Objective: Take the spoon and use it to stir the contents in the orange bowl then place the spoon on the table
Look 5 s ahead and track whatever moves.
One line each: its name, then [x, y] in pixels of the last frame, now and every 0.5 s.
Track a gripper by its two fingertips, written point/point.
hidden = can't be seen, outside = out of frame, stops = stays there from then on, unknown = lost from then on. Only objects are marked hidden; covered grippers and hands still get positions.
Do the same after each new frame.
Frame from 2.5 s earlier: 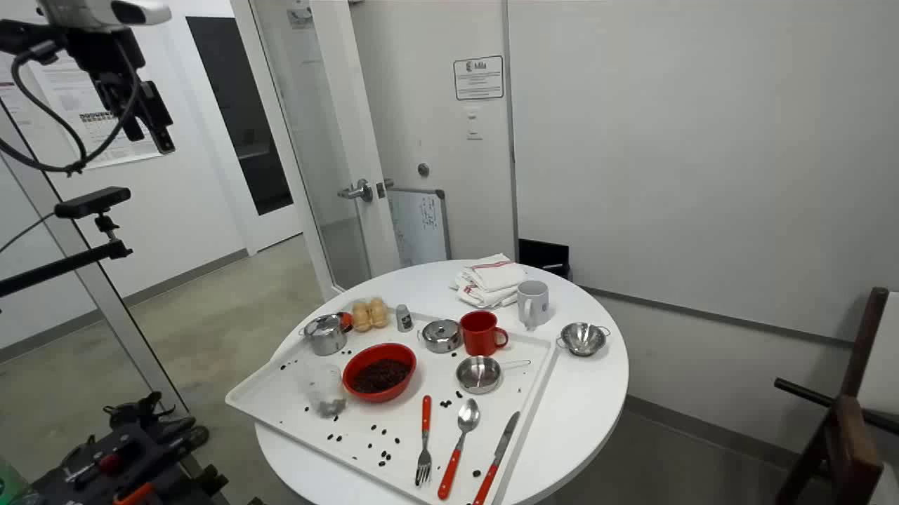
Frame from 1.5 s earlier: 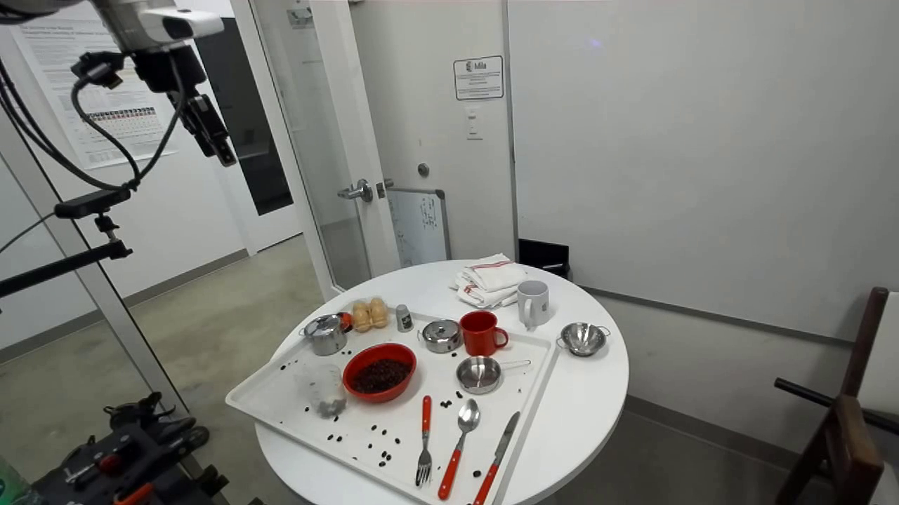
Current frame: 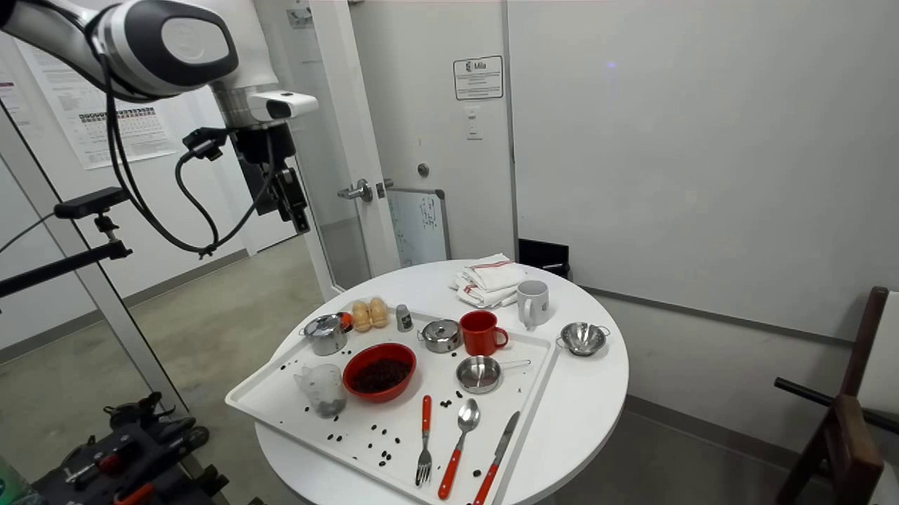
gripper: [307, 232]/[292, 221] [333, 276]/[311, 266] [371, 316]/[345, 307] [394, 344]/[368, 332] [418, 372]/[390, 359] [426, 383]/[397, 370] [424, 401]/[390, 392] [452, 419]/[410, 414] [456, 443]/[417, 427] [442, 463]/[404, 442] [435, 504]/[397, 475]

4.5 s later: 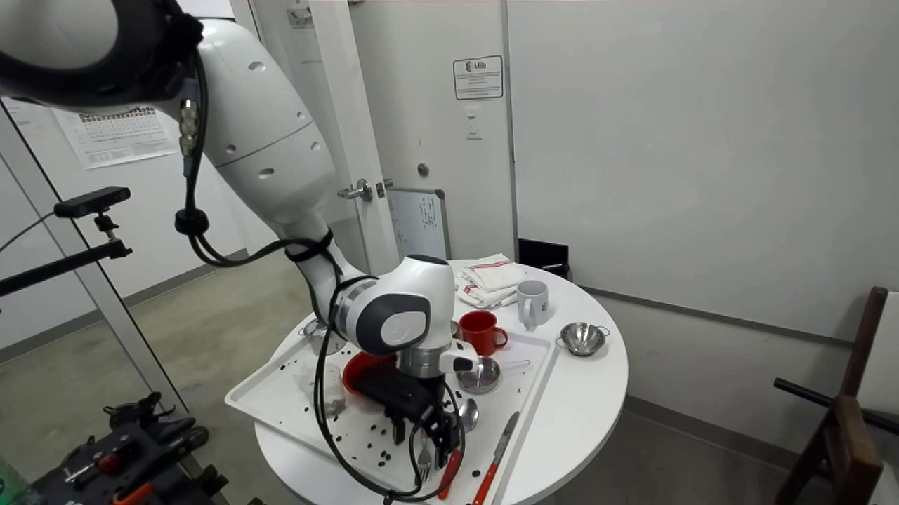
spoon with orange handle: [458, 447] [458, 447] [458, 447] [458, 447] [458, 447] [458, 447] [459, 447] [461, 447] [464, 438] [468, 427] [467, 413]
gripper: [441, 466]/[403, 445] [436, 504]/[398, 475] [454, 493]/[414, 465] [472, 483]/[432, 460] [467, 485]/[424, 462] [462, 492]/[422, 470] outside/[434, 490] [454, 502]/[445, 495] [455, 494]/[446, 489] [456, 480]/[446, 474] [454, 458]/[445, 453]

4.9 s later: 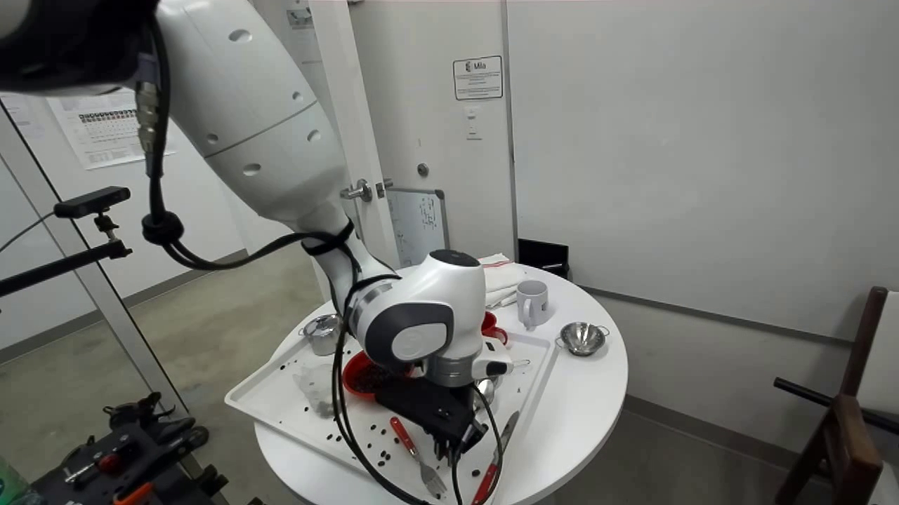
spoon with orange handle: [471, 418] [447, 380] [424, 341] [408, 318] [406, 324] [403, 331] [409, 342] [412, 349] [417, 358] [423, 368] [424, 376]
orange bowl of beans: [379, 372] [379, 372] [379, 372] [379, 372] [379, 372] [379, 372] [379, 372] [385, 372] [392, 374] [403, 378] [409, 382]
gripper: [454, 464]/[445, 459] [437, 409]/[428, 405] [418, 351]/[408, 350] [416, 331]/[405, 331] [412, 328]/[402, 328] [409, 315]/[399, 317] [417, 326]/[407, 329] [420, 334]/[411, 336] [424, 343]/[415, 345] [432, 352]/[422, 353] [434, 365]/[423, 366]

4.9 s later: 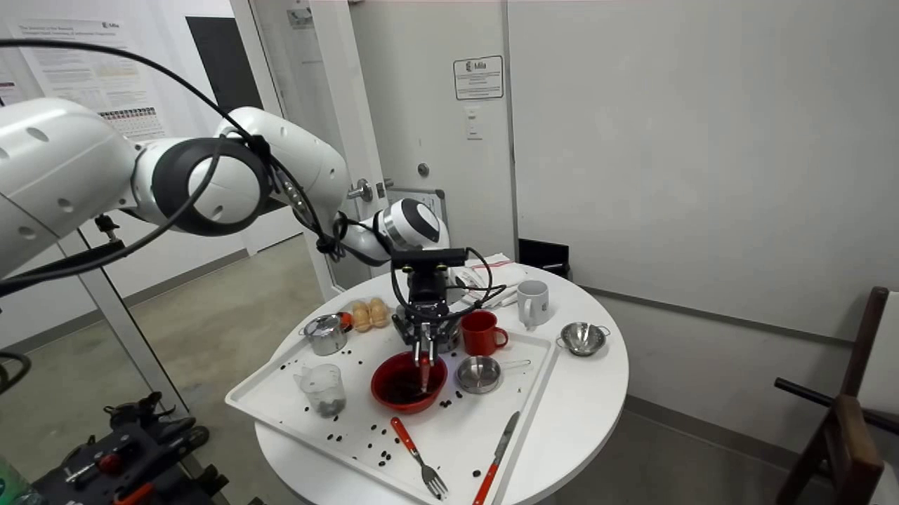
spoon with orange handle: [424, 376] [420, 375] [414, 357] [421, 354] [416, 358] [411, 359] [413, 355] [428, 353] [434, 368] [422, 372] [412, 365]
gripper: [433, 364]/[422, 364] [427, 362]/[417, 363] [418, 334]/[408, 336] [420, 325]/[410, 328] [417, 331]/[407, 334] [414, 338]/[404, 340] [416, 329]/[407, 331] [433, 331]/[424, 334] [444, 348]/[434, 351] [427, 355]/[417, 356] [417, 343]/[408, 345]

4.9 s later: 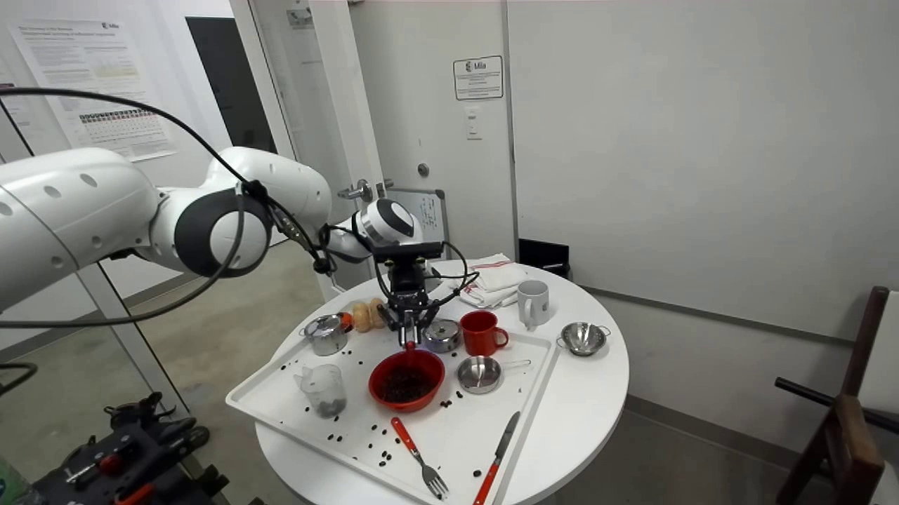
spoon with orange handle: [410, 363] [416, 369] [422, 374] [426, 374] [428, 365] [418, 368] [402, 382] [395, 385] [398, 385] [405, 378] [416, 372]
gripper: [417, 345]/[408, 347] [425, 350]/[416, 351] [431, 369]/[421, 369] [433, 368]/[423, 368] [434, 348]/[424, 348] [416, 346]/[406, 347] [399, 364]/[388, 364] [394, 363]/[384, 363] [399, 364]/[389, 364] [408, 353]/[398, 354] [420, 343]/[410, 345]

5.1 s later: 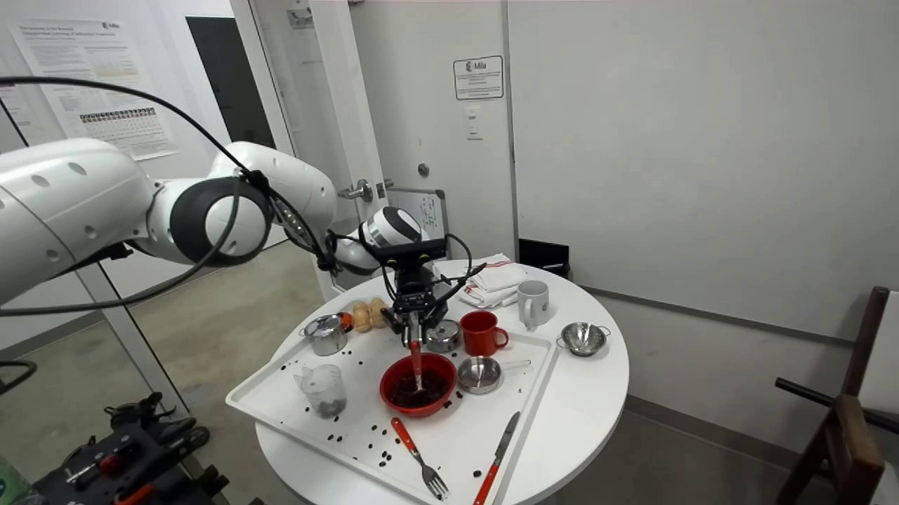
spoon with orange handle: [417, 372] [425, 380] [422, 376] [424, 372] [438, 375] [451, 377] [435, 377] [421, 369] [422, 380] [425, 386] [427, 369]
gripper: [421, 344]/[411, 346] [432, 359]/[422, 361] [428, 353]/[418, 355] [424, 343]/[414, 344] [439, 342]/[429, 343] [460, 364]/[449, 365] [445, 363]/[435, 363] [427, 354]/[417, 355] [427, 367]/[417, 367] [432, 374]/[421, 374] [429, 347]/[419, 348]

